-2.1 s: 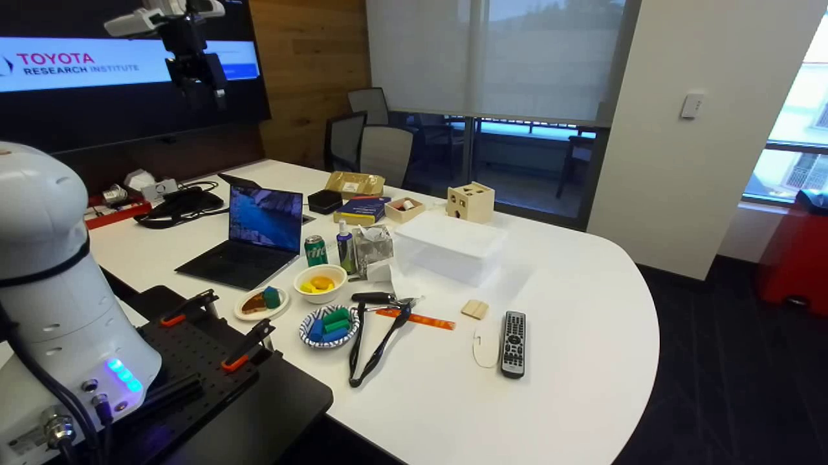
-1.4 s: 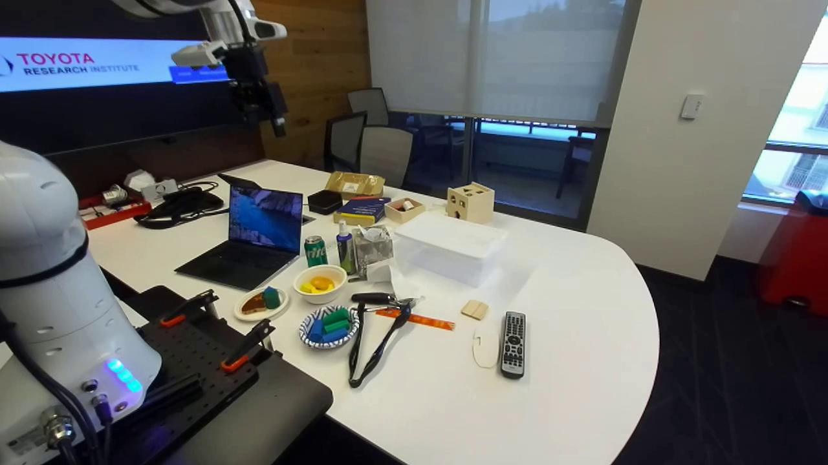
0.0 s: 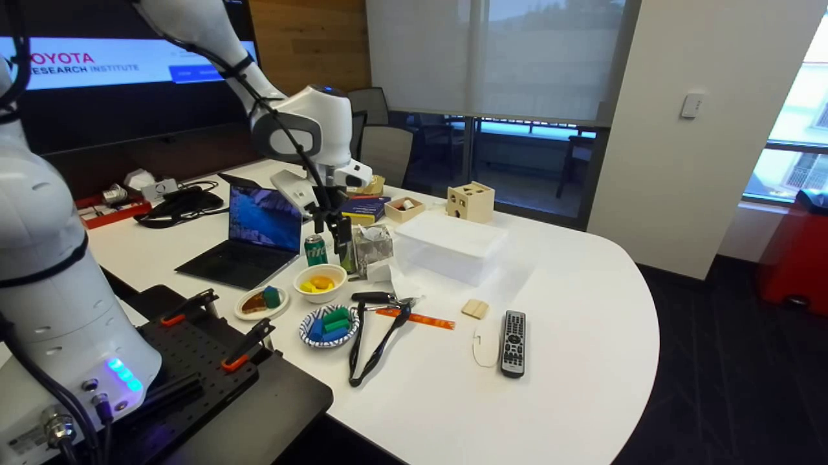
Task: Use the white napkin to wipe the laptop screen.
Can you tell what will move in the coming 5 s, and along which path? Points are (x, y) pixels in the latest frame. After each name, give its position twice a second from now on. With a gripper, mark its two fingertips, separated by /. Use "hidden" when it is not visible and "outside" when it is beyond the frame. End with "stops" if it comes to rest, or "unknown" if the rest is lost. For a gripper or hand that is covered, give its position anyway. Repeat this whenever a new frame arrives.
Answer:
white napkin: (396, 279) (396, 279) (396, 279) (397, 280) (398, 282) (399, 280) (380, 272) (352, 262) (321, 250) (280, 234) (259, 225)
gripper: (340, 252)/(321, 234) (374, 269)/(354, 253) (399, 275)/(379, 261) (400, 279)/(381, 265) (397, 284)/(385, 275) (394, 282)/(393, 281) (394, 270)/(393, 270) (366, 252)/(366, 252) (310, 242)/(310, 242) (265, 223)/(264, 223) (247, 219)/(246, 219)

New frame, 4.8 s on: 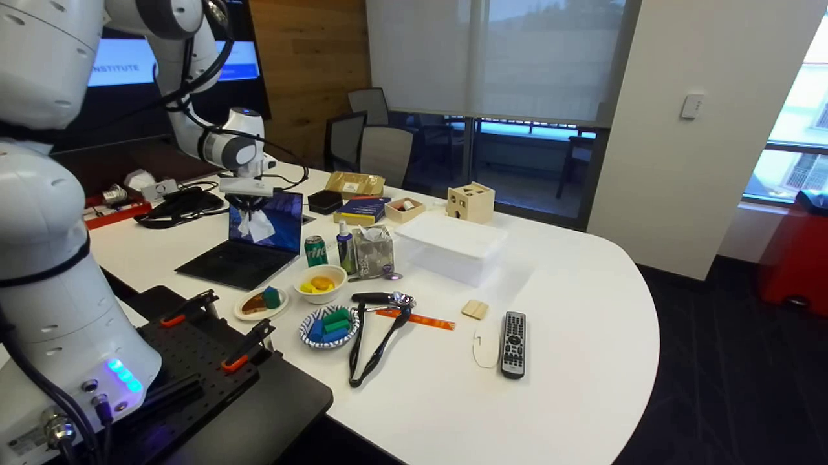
white napkin: (256, 225) (262, 225) (268, 226) (272, 229) (276, 233) (273, 229) (272, 220) (282, 210) (297, 211) (303, 228) (293, 243)
gripper: (251, 218)/(250, 218) (252, 224)/(252, 224) (271, 219)/(271, 219) (286, 220)/(286, 220) (289, 225)/(288, 225) (276, 224)/(275, 225) (279, 210)/(278, 210) (289, 201)/(289, 201) (313, 201)/(313, 201) (316, 222)/(315, 222) (300, 239)/(299, 239)

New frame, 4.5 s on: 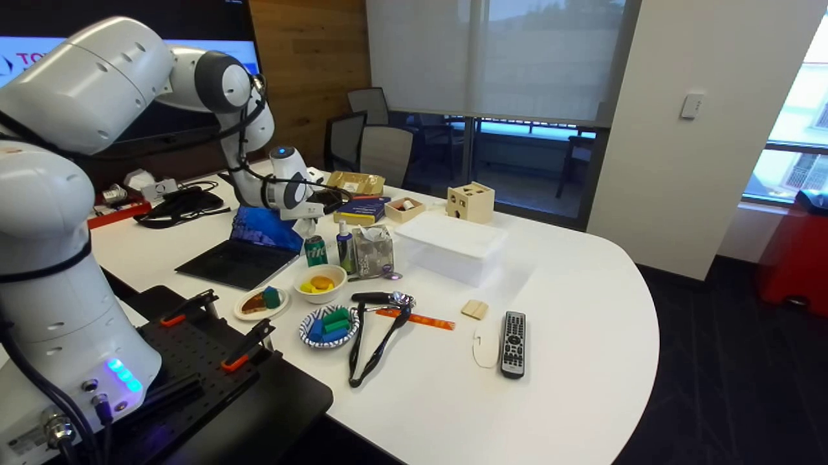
white napkin: (304, 227) (294, 243) (282, 243) (280, 235) (291, 219) (330, 206) (373, 197) (417, 226) (425, 264) (424, 279) (426, 282)
gripper: (317, 220)/(316, 220) (301, 238)/(300, 238) (283, 237)/(282, 237) (278, 228)/(277, 228) (292, 212)/(291, 212) (322, 209)/(322, 209) (366, 189)/(365, 189) (416, 216)/(416, 216) (419, 263)/(419, 262) (423, 272)/(421, 270) (432, 267)/(424, 258)

